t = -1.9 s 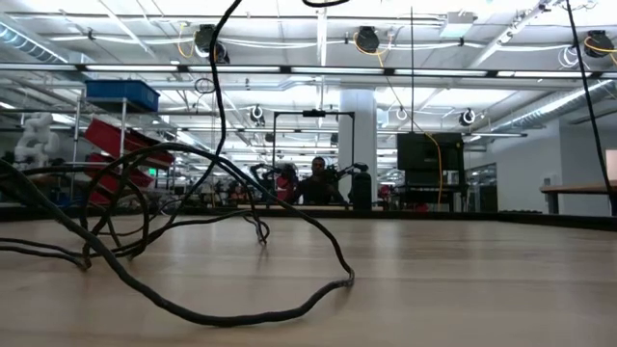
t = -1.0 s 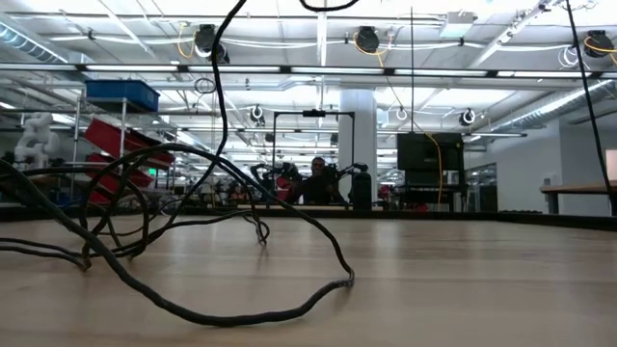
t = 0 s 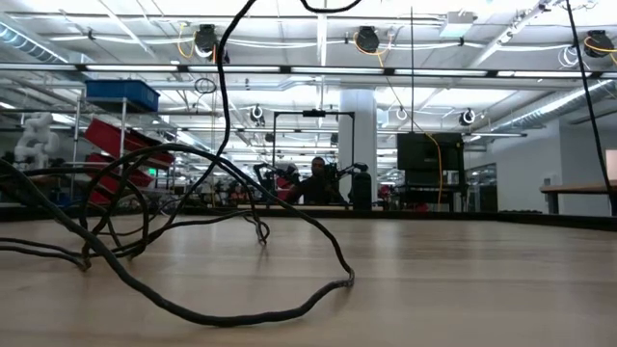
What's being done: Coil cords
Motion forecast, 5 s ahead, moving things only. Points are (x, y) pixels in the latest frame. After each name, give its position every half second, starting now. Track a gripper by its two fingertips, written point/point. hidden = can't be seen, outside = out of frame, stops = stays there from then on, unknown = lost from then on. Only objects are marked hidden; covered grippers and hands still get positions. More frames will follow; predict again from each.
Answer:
black cord: (168, 207) (166, 208) (167, 206) (172, 201) (168, 202) (155, 206) (148, 205) (148, 207) (148, 207) (148, 212) (151, 219)
black spool: hidden hidden hidden hidden hidden hidden hidden (306, 0) (305, 1) (308, 5) (314, 9)

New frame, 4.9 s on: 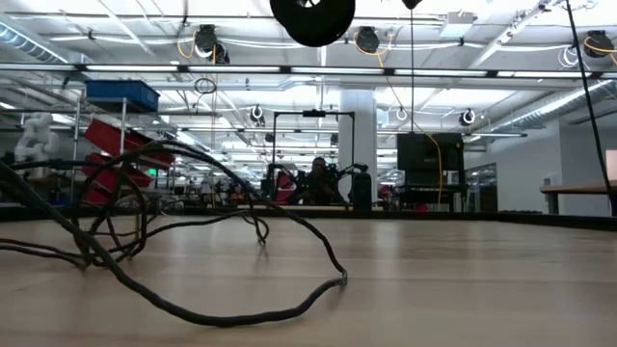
black cord: (149, 221) (159, 212) (168, 203) (172, 198) (169, 200) (166, 198) (164, 197) (154, 194) (133, 188) (131, 163) (135, 160)
black spool: (312, 10) (322, 6) (331, 2) (336, 0) hidden hidden hidden hidden hidden (371, 0) (354, 1)
left gripper: outside outside outside (208, 138)/(210, 127) (232, 147)/(235, 141) (220, 124)/(224, 119) (209, 102)/(212, 97) (185, 72)/(189, 67) (143, 29)/(147, 25) outside outside

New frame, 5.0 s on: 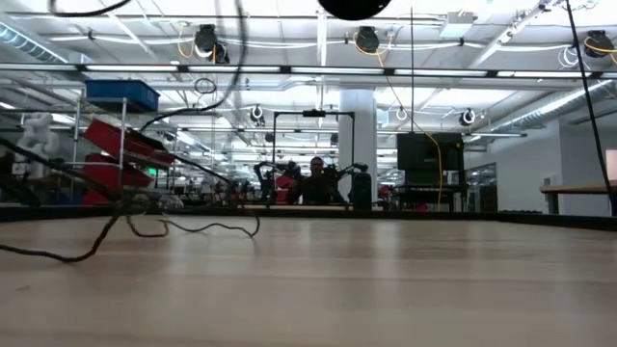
black cord: (135, 160) (164, 158) (227, 182) (283, 198) (311, 183) (304, 195) (307, 193) (222, 198) (204, 169) (194, 151) (203, 158)
black spool: (354, 1) (318, 0) hidden hidden hidden hidden hidden hidden hidden hidden hidden

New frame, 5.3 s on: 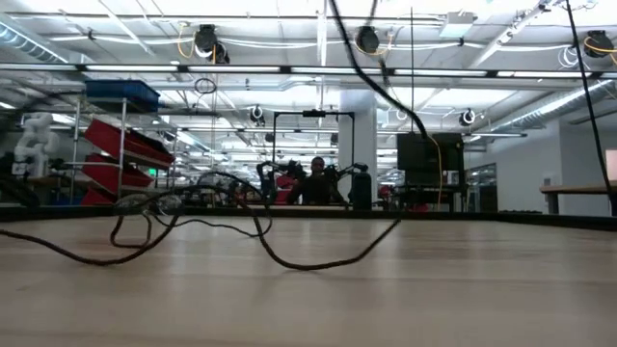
black cord: (227, 185) (253, 188) (271, 195) (281, 200) (280, 201) (254, 212) stops

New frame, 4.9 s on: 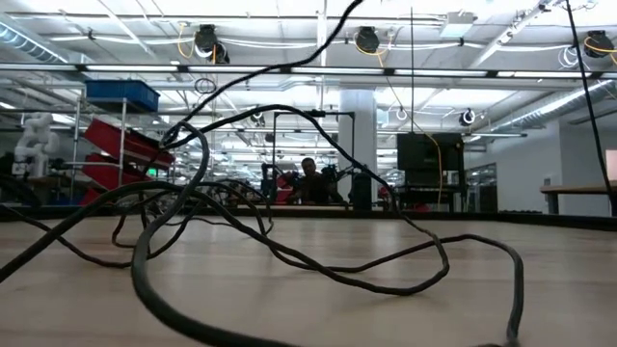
black cord: (253, 216) (253, 216) (254, 217) (250, 225) (245, 233) (247, 231) (254, 230) (261, 228) (265, 227) (266, 225) (259, 221)

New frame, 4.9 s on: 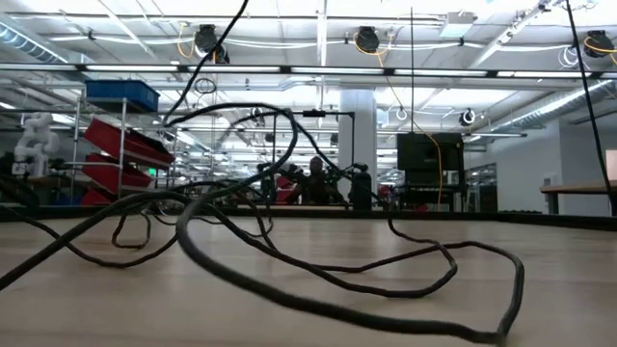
black cord: (257, 219) (267, 229) (265, 223) (264, 218) (268, 217) (269, 217) (264, 216) (263, 216) (263, 216) (269, 215) (271, 218)

